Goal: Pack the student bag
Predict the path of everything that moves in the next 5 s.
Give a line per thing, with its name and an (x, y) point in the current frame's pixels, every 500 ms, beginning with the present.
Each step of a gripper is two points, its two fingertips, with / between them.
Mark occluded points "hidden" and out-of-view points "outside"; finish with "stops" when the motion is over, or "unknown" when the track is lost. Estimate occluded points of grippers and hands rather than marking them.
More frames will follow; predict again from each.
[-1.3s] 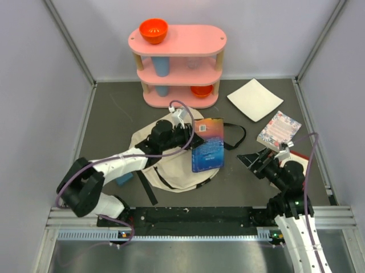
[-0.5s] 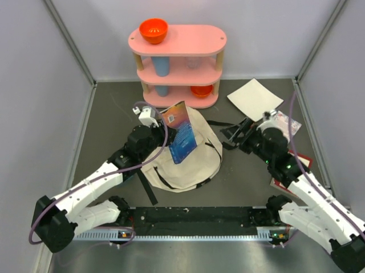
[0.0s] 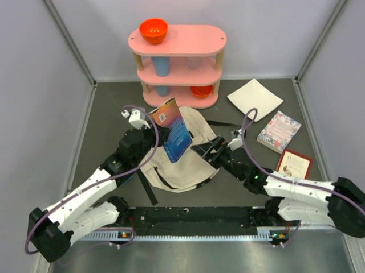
blue and orange book: (171, 130) (173, 131) (174, 131) (176, 132) (175, 130) (179, 130) (182, 131) (186, 133) (189, 134) (193, 134) (196, 136)
robot's left gripper: (166, 128)/(170, 128) (172, 127)/(175, 126) (171, 132)/(174, 131) (171, 130)/(173, 129) (169, 128)/(171, 127) (172, 129)/(173, 127) (174, 130)/(175, 128) (178, 130)/(178, 129) (182, 132)/(183, 131) (187, 133)/(187, 133) (189, 138)/(190, 138)
robot's right gripper: (192, 147)/(201, 154) (184, 147)/(189, 154) (181, 149)/(187, 156) (181, 147)/(187, 153) (181, 146)/(186, 151) (182, 147)/(189, 150) (187, 150)/(194, 150) (191, 150)/(196, 150) (195, 154)/(199, 153) (199, 155)/(204, 154) (202, 153)/(209, 151)

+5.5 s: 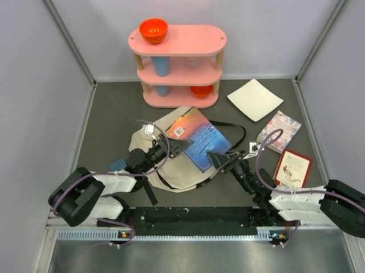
blue and orange book: (199, 139) (204, 141) (200, 141) (199, 140) (198, 140) (199, 142) (201, 147) (200, 147) (201, 147) (203, 151) (223, 154)
robot's left gripper: (193, 143)/(193, 142) (197, 145)/(198, 144) (187, 146)/(195, 152) (177, 133)/(186, 139) (178, 132)/(181, 134) (179, 135)/(181, 137) (183, 139)/(184, 140) (181, 140)/(182, 142) (181, 138)/(182, 140) (177, 135)/(183, 139) (174, 140)/(188, 146)
robot's right gripper: (208, 151)/(213, 149) (212, 151)/(214, 150) (211, 151)/(212, 150) (206, 150)/(207, 149) (207, 147)/(207, 147) (208, 147)/(209, 146) (209, 146)/(209, 146) (209, 146)/(209, 147) (211, 145)/(211, 145) (211, 147)/(212, 147) (234, 150)/(236, 151)

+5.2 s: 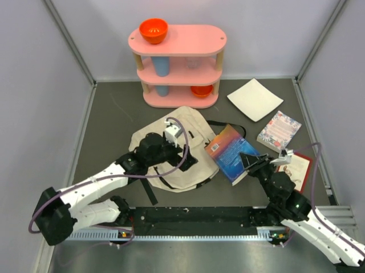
blue and orange book: (232, 154) (243, 159) (246, 161) stops
robot's left gripper: (182, 150)/(196, 159) (192, 165)/(203, 179) (193, 169)/(203, 183) (193, 172)/(200, 180) (195, 173)/(195, 173) (193, 167)/(196, 170) (192, 168)/(197, 173) (191, 165)/(196, 170) (189, 163)/(197, 172) (189, 161)/(196, 168) (195, 169)/(195, 169)
robot's right gripper: (241, 153)/(243, 154) (251, 156)/(255, 158) (254, 159)/(257, 160) stops

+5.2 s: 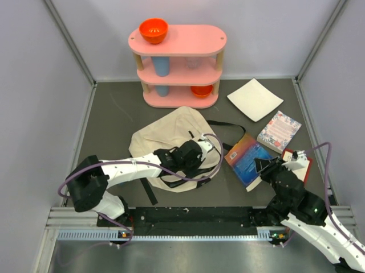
blue and orange book: (248, 162) (248, 161) (243, 162) (225, 165) (212, 168) (200, 156) hidden hidden (167, 144) (171, 147) (173, 149)
beige backpack: (176, 150) (178, 150) (180, 150) (185, 150) (187, 152) (188, 151) (183, 149) (174, 148) stops
robot's left gripper: (196, 169)/(196, 169) (194, 159)/(194, 159) (192, 138)/(192, 138) (195, 136)/(195, 136) (196, 138)/(196, 138) (197, 136)/(197, 136) (195, 124)/(195, 124) (186, 123)/(186, 123) (180, 120)/(180, 120) (179, 122)/(179, 122) (181, 123)/(181, 123)
robot's right gripper: (256, 158)/(260, 160) (256, 158)/(259, 159) (256, 157)/(259, 158) (228, 165)/(230, 166) (223, 162)/(224, 164) (209, 150)/(211, 152) (191, 133)/(193, 136) (173, 128)/(175, 130) (168, 132)/(173, 137) (176, 144)/(182, 149) (178, 145)/(187, 152)

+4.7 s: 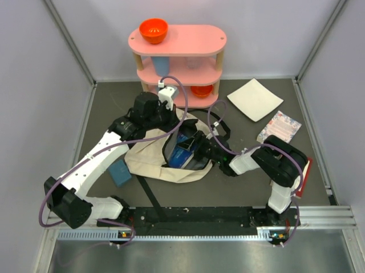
blue and orange book: (173, 148) (173, 149) (172, 151) (161, 145) (162, 146) hidden hidden hidden (160, 145) (164, 146) (165, 147)
beige backpack: (172, 149) (172, 149) (172, 150) (168, 148) (167, 149) stops
robot's right gripper: (177, 144)/(183, 150) (182, 147)/(191, 154) (181, 155)/(184, 157) (167, 145)/(169, 146) (168, 141)/(172, 145) (173, 148)/(179, 154) (177, 155)/(179, 157) (166, 141)/(168, 143) (165, 141)/(173, 147) (183, 143)/(196, 148) (198, 147)/(208, 151)

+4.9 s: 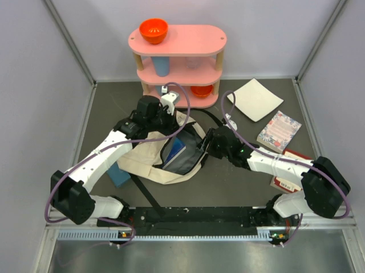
pink floral book: (279, 132) (279, 132) (279, 132) (279, 132) (279, 132) (279, 132) (279, 132) (277, 132) (275, 132) (272, 131) (268, 130)
robot's left gripper: (179, 127)/(179, 127) (179, 128)/(179, 128) (178, 127)/(178, 127) (184, 115)/(197, 124) (231, 107)/(241, 115) (246, 117)/(254, 122) (252, 128)/(261, 132) (256, 134)/(265, 137) (258, 135)/(266, 138) (256, 140)/(259, 141) (256, 146)/(258, 146)
robot's right gripper: (198, 146)/(207, 150) (200, 156)/(200, 157) (207, 154)/(208, 154) (245, 132)/(259, 144) (282, 130)/(293, 147) (286, 131)/(295, 148) (283, 130)/(293, 144) (284, 128)/(291, 140) (281, 129)/(287, 139) (281, 133)/(283, 135) (267, 130)/(271, 134)

